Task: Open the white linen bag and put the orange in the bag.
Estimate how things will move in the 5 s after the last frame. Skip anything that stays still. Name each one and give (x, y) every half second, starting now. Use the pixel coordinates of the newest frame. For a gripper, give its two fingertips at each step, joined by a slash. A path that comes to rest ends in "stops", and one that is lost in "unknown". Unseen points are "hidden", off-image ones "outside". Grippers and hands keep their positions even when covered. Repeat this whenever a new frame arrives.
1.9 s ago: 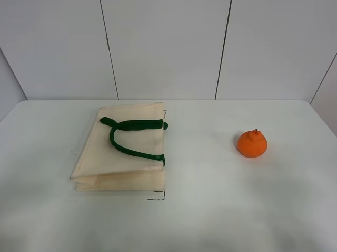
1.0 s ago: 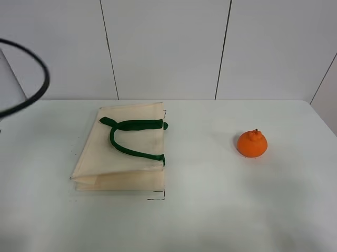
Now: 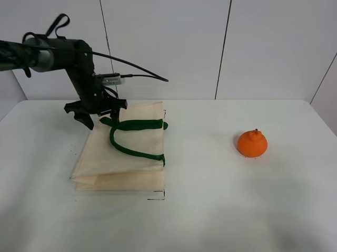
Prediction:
white linen bag with green handles: (123, 148) (123, 148) (122, 146) (121, 144) (121, 131) (125, 126) stops
orange: (252, 144) (252, 144) (252, 144) (252, 144) (252, 144) (252, 144) (252, 144) (251, 143) (251, 143) (245, 132) (185, 105)
left gripper: (92, 130)/(116, 124) (103, 145)/(127, 144) (103, 114)/(119, 114) (104, 83)/(111, 84) (94, 45)/(100, 46) (91, 36)/(97, 36) stops
right gripper: outside outside outside outside outside (267, 127)/(307, 125) (251, 131)/(285, 130) (242, 138)/(273, 137) (237, 145)/(267, 144) (241, 132)/(258, 126) (181, 104)/(198, 100)

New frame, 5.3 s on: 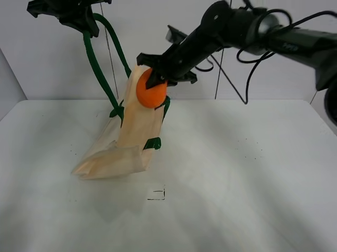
white linen bag with green handles: (127, 126) (127, 126) (129, 131) (130, 131) (130, 131) (130, 131) (130, 131) (130, 131) (130, 132) (130, 135) (130, 139)
orange: (151, 89) (137, 116) (121, 142) (121, 142) (121, 142) (121, 142) (121, 142) (121, 142) (121, 143) (122, 143) hidden
left gripper: (91, 36)/(97, 37) (91, 36)/(97, 37) (92, 36)/(98, 37) (93, 37)/(99, 37) (93, 37)/(99, 37) (93, 37)/(99, 37) (93, 37)/(99, 37) (93, 37)/(99, 37) (93, 40)/(99, 41) (95, 55)/(105, 56) (98, 80)/(115, 79)
right gripper: (147, 88)/(164, 85) (133, 114)/(149, 111) (154, 113)/(184, 107) (208, 101)/(237, 96) (244, 97)/(274, 96) (264, 110)/(301, 109) (315, 176)/(336, 175) (336, 216)/(336, 215) outside outside outside

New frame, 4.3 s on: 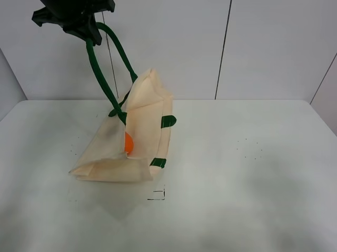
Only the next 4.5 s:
white linen bag with green handles: (131, 133) (130, 137) (129, 141) stops
left gripper: (94, 45)/(100, 45) (96, 69)/(110, 69) (99, 93)/(121, 92) (78, 109)/(104, 109) (50, 126)/(78, 124) (30, 125)/(60, 122) outside outside outside outside

